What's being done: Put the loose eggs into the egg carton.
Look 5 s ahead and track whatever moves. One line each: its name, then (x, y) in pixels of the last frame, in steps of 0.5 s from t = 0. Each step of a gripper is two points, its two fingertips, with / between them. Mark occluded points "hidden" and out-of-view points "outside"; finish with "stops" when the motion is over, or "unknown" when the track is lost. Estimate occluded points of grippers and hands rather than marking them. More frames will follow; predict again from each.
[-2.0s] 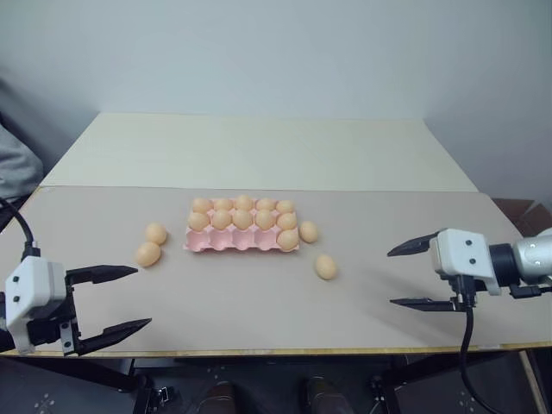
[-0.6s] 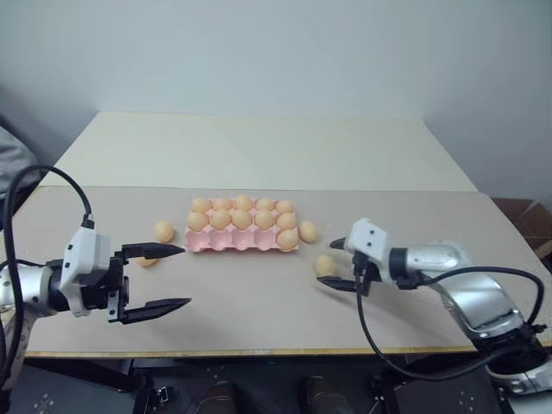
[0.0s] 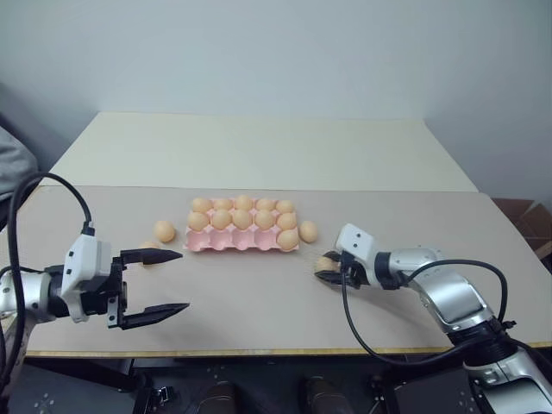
brown egg: (326, 267) (303, 235) (280, 226) (273, 232) (264, 237) (263, 237) (266, 237) (264, 237) (258, 237) (257, 237) hidden
brown egg: (309, 231) hidden hidden hidden (308, 231) (306, 231) (310, 231) (308, 232) (322, 210) (265, 213) (236, 231)
left gripper: (183, 255)/(190, 304) (161, 265)/(171, 309) (165, 258)/(175, 303) (172, 254)/(181, 300) (178, 249)/(186, 297) (183, 243)/(191, 292) (187, 245)/(196, 292) (188, 250)/(198, 297) (180, 254)/(190, 300) (154, 260)/(168, 303) (141, 267)/(157, 308)
right gripper: (322, 256)/(314, 273) (304, 223)/(293, 242) (303, 216)/(294, 241) (329, 225)/(318, 257) (357, 241)/(347, 279) (354, 226)/(339, 260) (313, 215)/(304, 245) (306, 221)/(300, 244) (321, 199)/(313, 223) (264, 200)/(256, 226) (234, 211)/(225, 241)

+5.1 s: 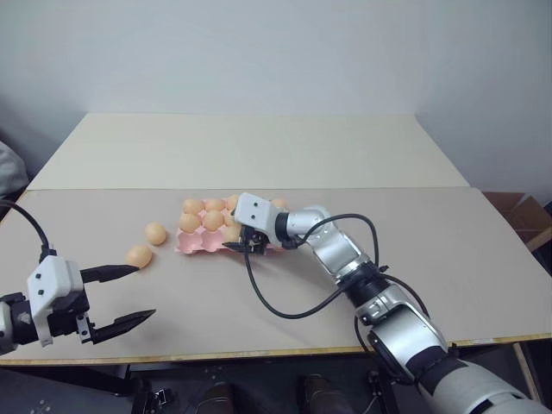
brown egg: (233, 235) (237, 240) (240, 239) (242, 239) (242, 239) (241, 239) (243, 239) stops
brown egg: (138, 258) (141, 256) (144, 255) (147, 254) (147, 254) (147, 255) (169, 249) (197, 240) (223, 237) stops
brown egg: (155, 234) (158, 233) (161, 232) (164, 230) (164, 230) (163, 231) hidden hidden hidden hidden (169, 229)
left gripper: (140, 268)/(156, 310) (132, 264)/(150, 305) (113, 253)/(140, 283) (101, 241)/(135, 261) (140, 239)/(166, 256) (146, 246)/(168, 254) (170, 237)/(189, 250) (202, 224)/(216, 243) (227, 209)/(241, 238) (153, 230)/(176, 260) (96, 242)/(128, 270)
right gripper: (230, 214)/(222, 244) (250, 207)/(244, 247) (292, 221)/(286, 264) (321, 238)/(315, 280) (324, 236)/(316, 277) (328, 233)/(317, 273) stops

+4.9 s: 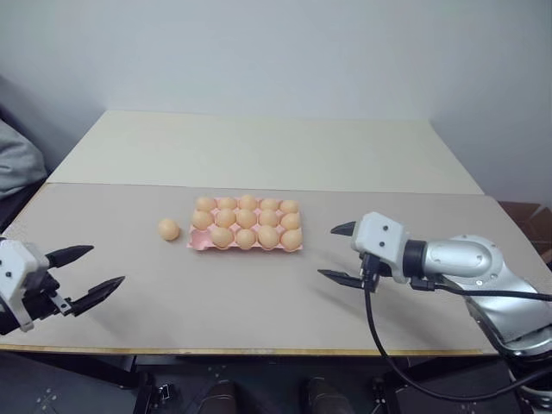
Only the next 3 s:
brown egg: (169, 229) (169, 229) (173, 229) (174, 229) (172, 227) (167, 224) (191, 224)
left gripper: (94, 247)/(125, 277) (105, 224)/(139, 242) (153, 216)/(175, 237) (174, 218)/(191, 236) (176, 217)/(190, 228) (179, 212)/(190, 224) (207, 213)/(214, 227)

